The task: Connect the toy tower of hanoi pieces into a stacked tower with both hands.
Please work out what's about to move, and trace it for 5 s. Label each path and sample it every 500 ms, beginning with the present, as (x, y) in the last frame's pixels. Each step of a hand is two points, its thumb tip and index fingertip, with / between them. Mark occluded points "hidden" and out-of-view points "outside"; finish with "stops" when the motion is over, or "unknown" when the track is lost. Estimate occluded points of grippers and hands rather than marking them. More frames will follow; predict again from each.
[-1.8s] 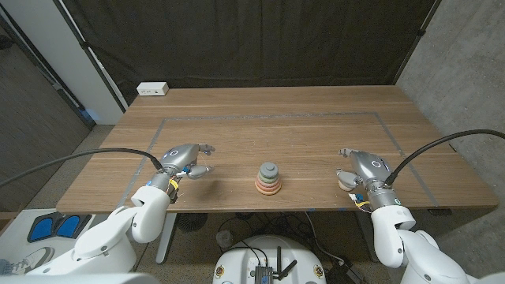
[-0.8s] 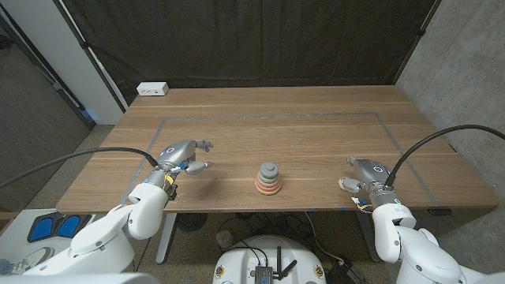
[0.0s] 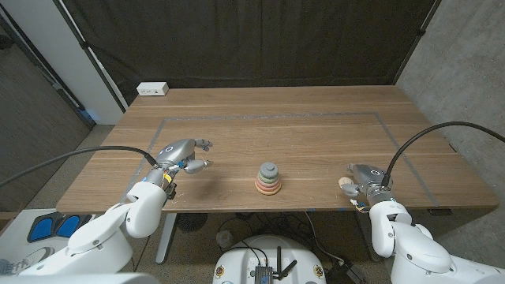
beige tower top piece: (346, 184) (346, 184) (346, 184) (346, 184) (345, 184) (345, 183) (345, 183) (345, 183) (343, 184) (342, 179) (342, 174)
robot's right hand: (350, 179) (349, 182) (350, 183) (349, 184) (347, 185) (349, 187) (350, 190) (349, 189) (347, 187) (348, 182) (347, 178)

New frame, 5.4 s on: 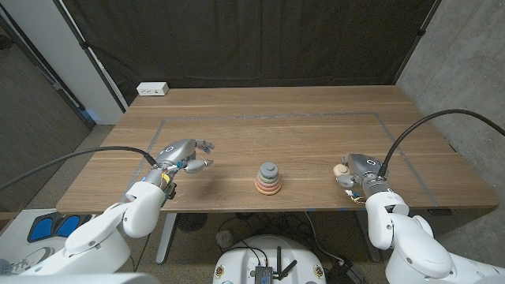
beige tower top piece: (341, 170) (341, 165) (336, 161) (329, 159) (321, 156) (313, 154) (304, 154) (295, 154) (287, 155) (280, 155) (274, 156)
right robot hand: (336, 177)/(342, 163) (336, 172)/(342, 156) (332, 168)/(337, 151) (326, 167)/(330, 149) (319, 165)/(321, 147) (312, 163)/(313, 145) (303, 162)/(303, 145) (294, 162)/(293, 145) (287, 162)/(285, 146) (281, 162)/(278, 146) (276, 163)/(273, 147)

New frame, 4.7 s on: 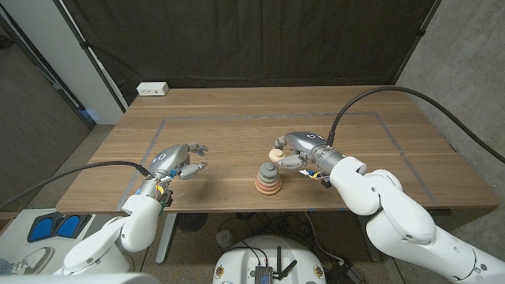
beige tower top piece: (277, 155) (272, 157) (269, 159) (268, 162) (269, 163) (269, 166) stops
right robot hand: (279, 163)/(275, 147) (274, 163)/(271, 148) (271, 166)/(268, 150) (270, 167)/(267, 152) (271, 169)/(268, 154) (271, 171)/(268, 156) stops

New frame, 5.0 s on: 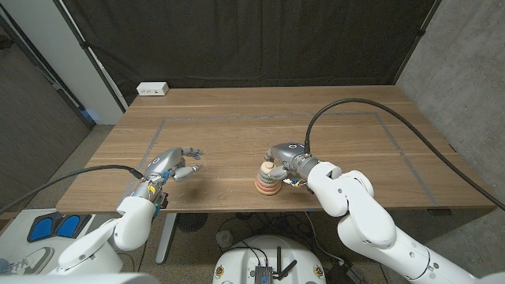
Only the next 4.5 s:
left robot hand: (202, 166)/(203, 153) (202, 166)/(203, 153) (203, 166)/(204, 154) (204, 166)/(205, 154) (204, 166)/(205, 153) (204, 164)/(205, 151) (204, 160)/(204, 146) (206, 155)/(206, 141) (209, 151)/(208, 137) (210, 151)/(208, 137)
right robot hand: (268, 174)/(266, 158) (269, 175)/(267, 159) (271, 177)/(268, 159) (272, 177)/(269, 159) (274, 175)/(271, 156) (282, 172)/(280, 153) (292, 169)/(293, 149) (307, 165)/(308, 147) (320, 161)/(322, 144) (327, 156)/(328, 140)

